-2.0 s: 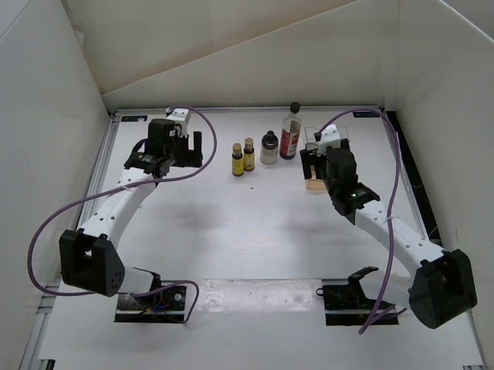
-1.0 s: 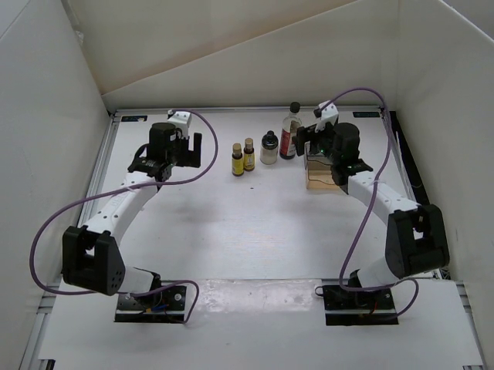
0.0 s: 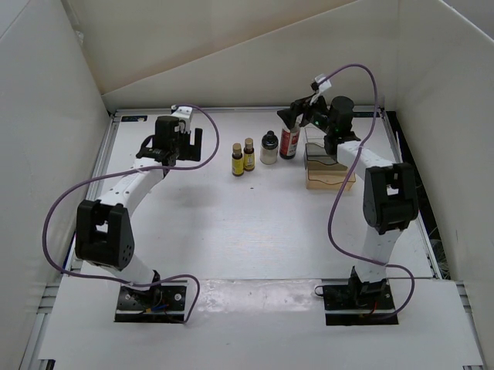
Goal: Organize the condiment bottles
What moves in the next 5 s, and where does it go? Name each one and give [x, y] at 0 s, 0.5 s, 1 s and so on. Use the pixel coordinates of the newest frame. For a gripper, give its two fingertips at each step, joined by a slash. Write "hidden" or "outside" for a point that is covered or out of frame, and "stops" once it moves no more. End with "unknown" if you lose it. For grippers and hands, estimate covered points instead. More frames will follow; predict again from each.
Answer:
tall red-label bottle: [290, 133] [290, 134] [289, 135] [290, 132] [298, 119] [317, 110] [328, 110] [325, 115] [318, 120] [313, 125] [311, 126]
robot's left gripper: [174, 147]/[198, 150] [175, 147]/[199, 150] [176, 147]/[199, 150] [176, 147]/[199, 150] [178, 147]/[201, 150] [179, 147]/[202, 150] [181, 149]/[204, 151] stops
robot's right gripper: [279, 111]/[295, 102] [280, 112]/[291, 105] [282, 111]/[288, 107] [281, 110]/[287, 106] [288, 96]/[294, 92] [315, 79]/[322, 75] [325, 83]/[332, 80] [322, 85]/[329, 82] [316, 94]/[323, 91] [309, 100]/[316, 97] [304, 104]/[323, 96]

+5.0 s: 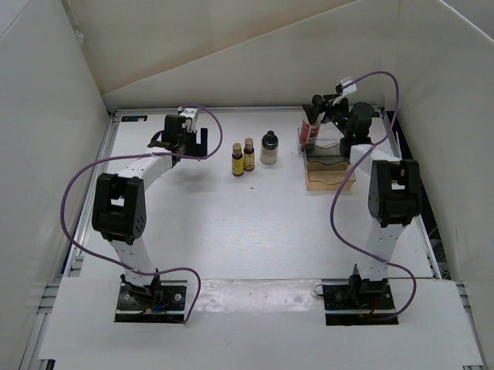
black-capped shaker jar: [269, 148] [269, 148] [269, 148] [269, 148] [269, 148] [269, 148] [269, 148] [271, 149] [277, 156] [305, 166] [327, 170]
robot's right gripper: [304, 104]/[323, 96] [312, 91]/[334, 80] [263, 127]/[281, 109] [263, 147]/[279, 133] [260, 134]/[276, 122] [261, 135]/[274, 126] [261, 139]/[272, 132] [265, 136]/[269, 133] [269, 140]/[274, 136] [298, 150]/[303, 146] [324, 151]/[330, 149]

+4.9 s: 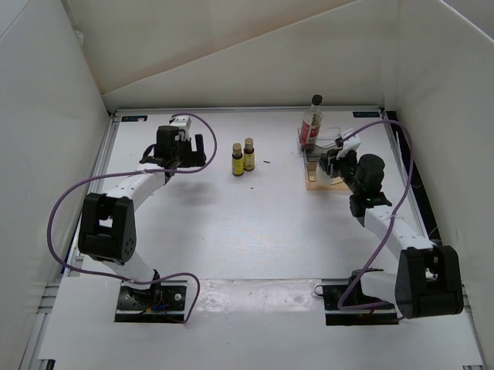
black-capped shaker jar: [325, 170] [335, 170] [336, 170] [337, 170] [337, 170] [337, 170] [337, 170] [337, 170] hidden hidden hidden
robot's right gripper: [322, 153]/[328, 150] [335, 151]/[341, 150] [337, 154]/[343, 153] [325, 151]/[348, 145] [308, 129]/[333, 116] [247, 146]/[262, 131] [234, 104]/[251, 88] [248, 126]/[266, 114] [243, 138]/[258, 128] [243, 141]/[259, 131] [243, 147]/[258, 137]

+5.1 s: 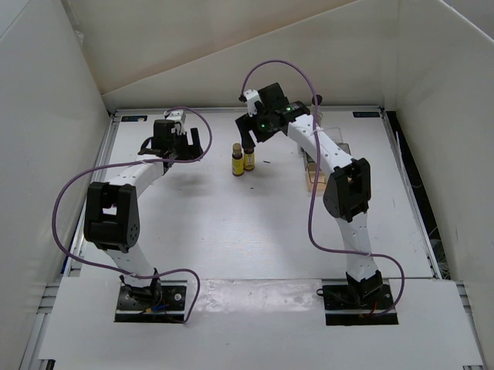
small yellow-label bottle: [249, 155] [249, 155] [249, 155] [249, 155] [249, 155] [249, 155] [250, 155] [254, 154] [258, 144] [279, 127] [318, 132]
robot's right gripper: [243, 147]/[257, 137] [243, 149]/[257, 140] [244, 151]/[257, 142] [243, 150]/[254, 141] [242, 148]/[251, 141] [244, 149]/[250, 144] [246, 149]/[251, 145] [250, 147]/[255, 143] [254, 140]/[260, 135] [277, 119]/[284, 114] [313, 121]/[321, 118]

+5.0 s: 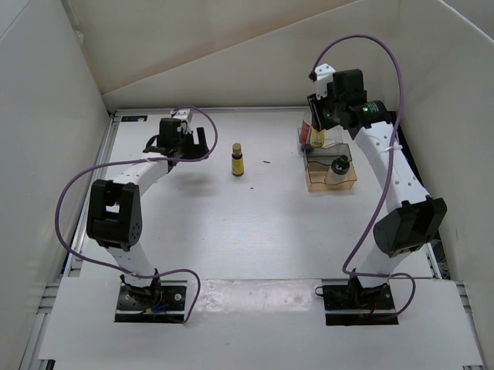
small yellow-label bottle: [318, 132] [324, 141] [320, 140] [317, 145] [315, 148] [315, 150] [314, 150] [314, 150] [314, 150] [314, 150] hidden
robot's left gripper: [187, 153]/[208, 152] [189, 154]/[210, 153] [190, 156]/[211, 155] [189, 156]/[210, 155] [188, 156]/[209, 155] [189, 160]/[210, 159] [190, 159]/[210, 157] [190, 160]/[210, 159] [190, 160]/[211, 159] [187, 157]/[208, 155] [178, 159]/[199, 156]
robot's right gripper: [313, 121]/[321, 118] [321, 132]/[328, 129] [318, 129]/[326, 127] [315, 135]/[322, 133] [314, 139]/[321, 138] [313, 143]/[320, 142] [312, 143]/[319, 142] [309, 142]/[321, 139] [311, 139]/[328, 134] [280, 129]/[298, 120] [235, 137]/[248, 127]

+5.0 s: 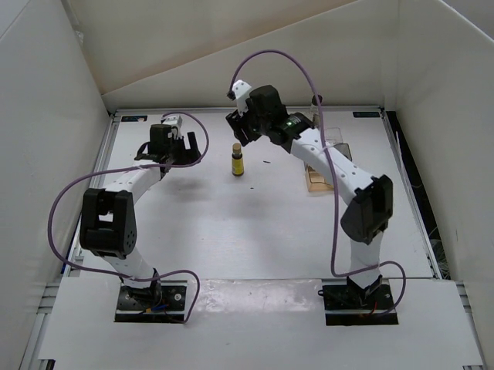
small yellow-label bottle: [238, 160] [238, 160] [238, 160] [238, 160] [238, 160] [237, 160] [236, 160] [236, 160] [250, 156] [288, 128] [328, 118]
robot's right gripper: [236, 135]/[249, 124] [232, 149]/[244, 140] [230, 156]/[240, 147] [234, 152]/[246, 142] [233, 153]/[245, 144] [229, 152]/[240, 143] [230, 150]/[235, 146] [230, 150]/[235, 145] [244, 146]/[249, 141] [286, 115]/[293, 111] [326, 103]/[334, 100]

